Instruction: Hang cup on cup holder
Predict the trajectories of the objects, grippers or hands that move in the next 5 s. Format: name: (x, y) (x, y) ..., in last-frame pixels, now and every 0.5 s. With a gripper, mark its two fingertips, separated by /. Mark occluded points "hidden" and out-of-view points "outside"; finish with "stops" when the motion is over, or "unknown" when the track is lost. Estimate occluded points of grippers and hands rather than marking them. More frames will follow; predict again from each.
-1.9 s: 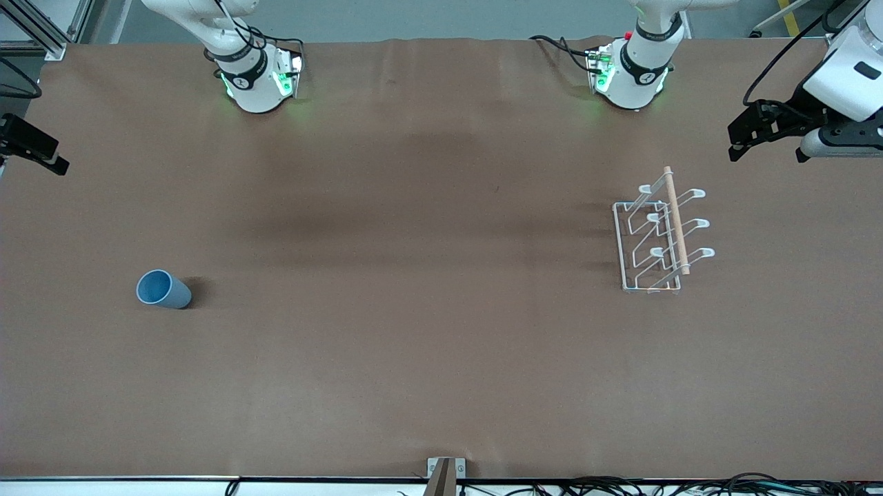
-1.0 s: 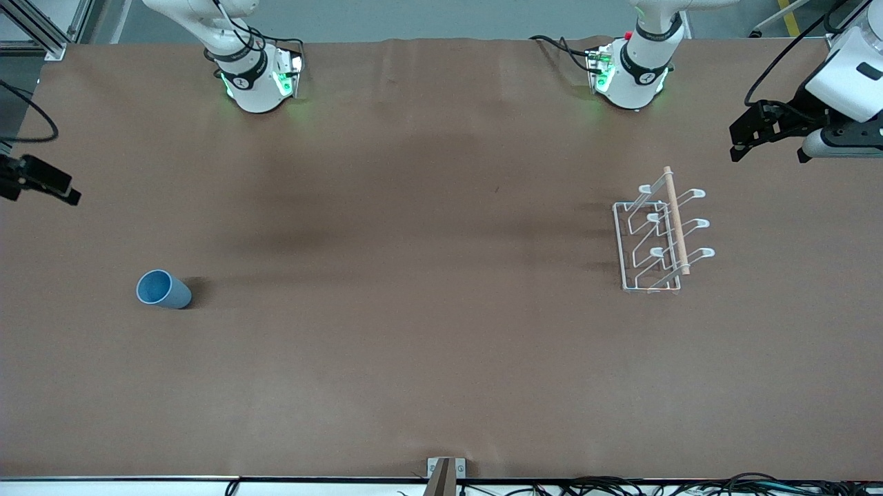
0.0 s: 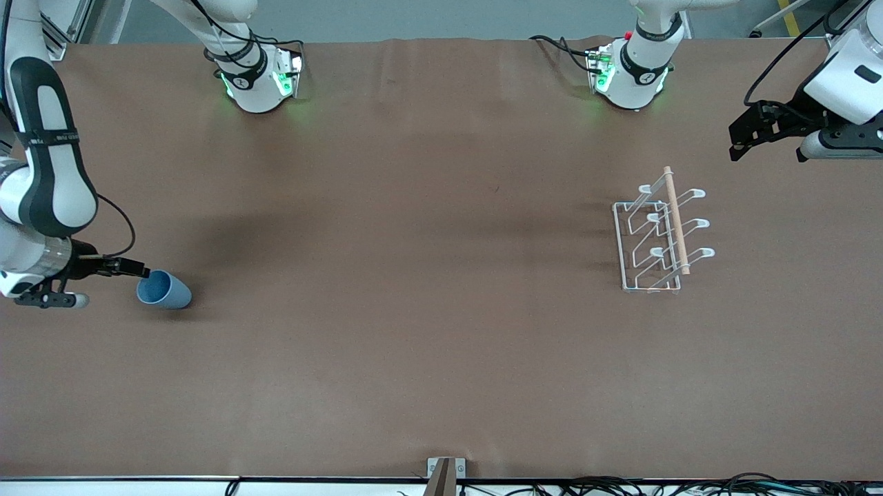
blue cup: (163, 289) (165, 289) (176, 279) (193, 262) (210, 246) (294, 208) (342, 187) (386, 165) (394, 139) stops
robot's left gripper: (734, 156)/(796, 157) (734, 156)/(796, 157) (735, 157)/(797, 158) (734, 167)/(796, 169) (726, 167)/(787, 171) (630, 155)/(683, 172) (503, 103)/(553, 137) (425, 92)/(464, 132) (414, 111)/(442, 154) (398, 104)/(422, 148) (387, 119)/(409, 161)
robot's right gripper: (110, 272)/(144, 273) (121, 288)/(151, 290) (149, 295)/(158, 296) (136, 294)/(138, 294) (193, 259)/(194, 259) (290, 220)/(291, 220) (346, 198)/(346, 197) (384, 177)/(385, 176) (393, 148)/(394, 147) stops

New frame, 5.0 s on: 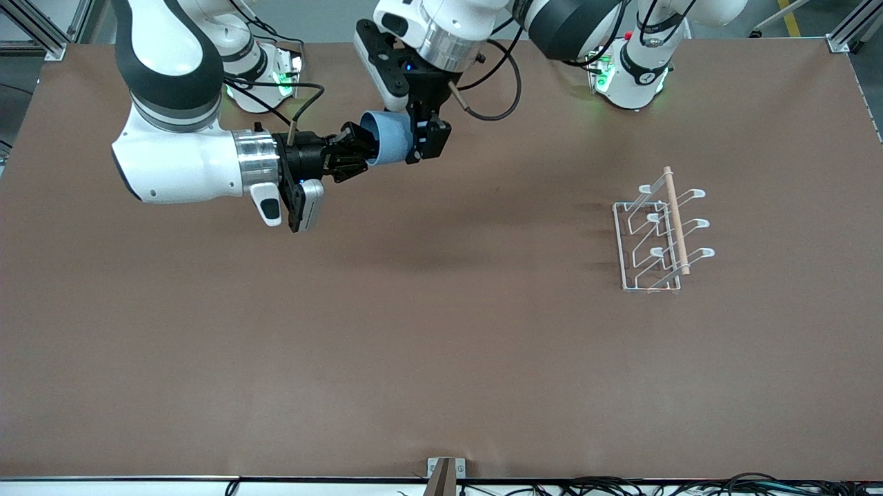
blue cup: (395, 138) (393, 140) (402, 146) (464, 162) (536, 184) (611, 209) (659, 230) (678, 250) (678, 252) (669, 256) (659, 259)
robot's left gripper: (387, 119)/(409, 161) (387, 134)/(402, 169) (397, 136)/(412, 170) (455, 153)/(471, 185) (552, 176)/(569, 207) (638, 204)/(652, 237) (667, 221)/(676, 254) (687, 236)/(691, 270) (692, 236)/(692, 271) (688, 238)/(687, 273) (684, 240)/(683, 273)
robot's right gripper: (398, 149)/(398, 148) (397, 152)/(398, 149) (389, 161)/(399, 141) (345, 192)/(365, 166) (228, 237)/(264, 217) (71, 242)/(128, 227) (25, 214)/(90, 206) (59, 190)/(120, 184) (32, 155)/(96, 153) (61, 164)/(122, 162) (66, 164)/(127, 162)

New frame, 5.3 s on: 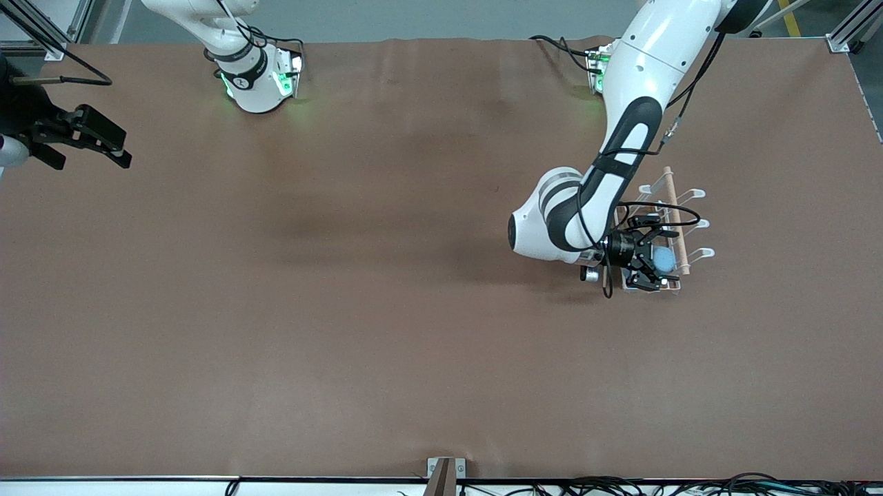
robot's left gripper: (679, 237)/(679, 277) (678, 240)/(680, 281) (711, 232)/(737, 273) (730, 227)/(783, 261) (687, 222)/(747, 243) (733, 208)/(801, 224) (739, 201)/(806, 215) (741, 167)/(809, 173) (736, 141)/(801, 144) (732, 143)/(796, 144) (727, 148)/(790, 149)
robot's right gripper: (66, 164)/(127, 162) (67, 163)/(127, 163) (65, 164)/(124, 164) (56, 165)/(116, 167) (24, 164)/(84, 168) stops

